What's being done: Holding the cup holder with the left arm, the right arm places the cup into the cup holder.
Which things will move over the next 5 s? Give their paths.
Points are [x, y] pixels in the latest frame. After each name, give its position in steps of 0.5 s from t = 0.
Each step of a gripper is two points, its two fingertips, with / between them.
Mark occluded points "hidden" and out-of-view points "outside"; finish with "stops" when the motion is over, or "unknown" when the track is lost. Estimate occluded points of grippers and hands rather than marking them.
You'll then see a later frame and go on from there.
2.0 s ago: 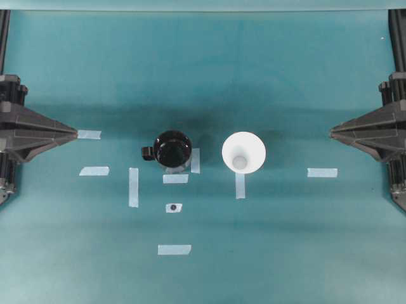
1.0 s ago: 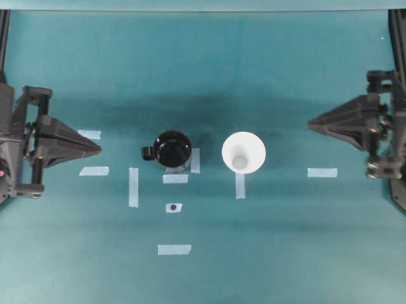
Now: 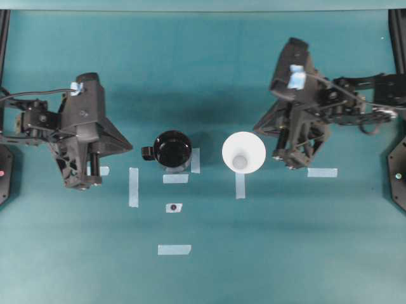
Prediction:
robot's left gripper: [132, 146]/[132, 147] [142, 152]/[142, 153] [146, 150]/[146, 151] [147, 148]/[146, 149] [148, 144]/[148, 149] [152, 129]/[149, 167] [156, 135]/[152, 172] stops
robot's right gripper: [257, 130]/[257, 129] [258, 136]/[259, 135] [257, 135]/[257, 135] [255, 135]/[255, 135] [251, 139]/[254, 129] [246, 151]/[257, 113] [253, 147]/[264, 110] [250, 150]/[261, 114] [248, 151]/[259, 115] stops

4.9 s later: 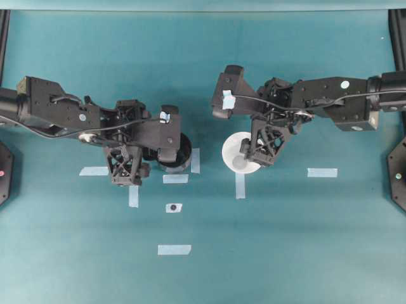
black cup holder: [171, 151] [171, 151] [172, 151] [174, 150] [180, 146] [187, 143] [201, 138] [209, 144] [214, 151] [215, 154] [214, 154]
white paper cup: [244, 153] [244, 153] [243, 154] [243, 154] [244, 148] [242, 138] [231, 125] [226, 132] [227, 140] [227, 147] [228, 149]
robot's left gripper: [156, 136]/[154, 172] [157, 137]/[155, 170] [159, 148]/[159, 158] [160, 147]/[160, 158] [165, 144]/[165, 154] [172, 141]/[171, 152] [184, 136]/[184, 148] [196, 138]/[195, 149] [200, 146]/[199, 157] stops
robot's right gripper: [246, 151]/[256, 116] [245, 146]/[253, 118] [246, 144]/[249, 135] [244, 144]/[245, 141] [244, 136]/[245, 133] [240, 124]/[241, 121] [227, 110]/[228, 107] [219, 116]/[220, 113] [223, 126]/[224, 123] [224, 134]/[225, 131] [222, 134]/[224, 131]

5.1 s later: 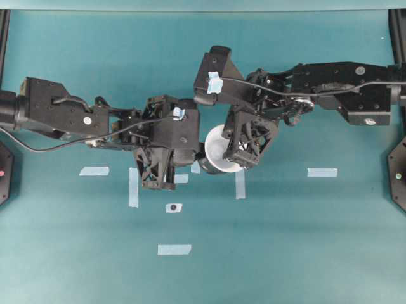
black cup holder: [214, 155] [214, 158] [214, 159] [217, 161] [216, 163] [213, 165] [211, 165] [210, 165] stops
white paper cup: [228, 149] [233, 154] [232, 155] [232, 154] [224, 155] [219, 156] [215, 157] [214, 157] [208, 158] stops
robot's left gripper: [202, 147]/[201, 159] [201, 150]/[200, 162] [199, 154]/[199, 165] [203, 157]/[203, 168] [195, 160]/[195, 171] [195, 162]/[195, 173] [192, 163]/[192, 174] [194, 162]/[194, 174] [196, 149]/[195, 184] [193, 150]/[192, 184] [186, 147]/[185, 182]
robot's right gripper: [224, 136]/[226, 131] [219, 152]/[231, 116] [224, 135]/[238, 99] [243, 136]/[259, 101] [240, 136]/[255, 102] [241, 138]/[258, 106] [242, 140]/[259, 109] [240, 139]/[257, 109] [241, 140]/[257, 109] [240, 141]/[257, 110] [240, 145]/[255, 114]

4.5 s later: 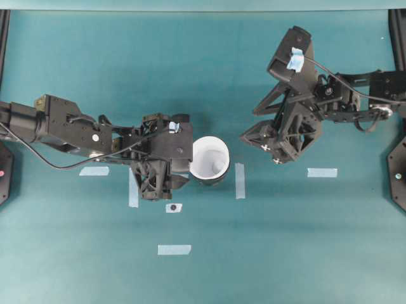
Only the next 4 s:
robot's left gripper: [193, 150]/[192, 184] [186, 147]/[185, 182] [182, 142]/[181, 177] [170, 135]/[170, 172] stops
robot's right gripper: [240, 141]/[257, 110] [240, 145]/[255, 114] [237, 147]/[252, 115] [236, 147]/[251, 116] [236, 147]/[250, 116] [235, 147]/[250, 115] [235, 147]/[250, 115] [235, 147]/[250, 115] [237, 151]/[251, 119]

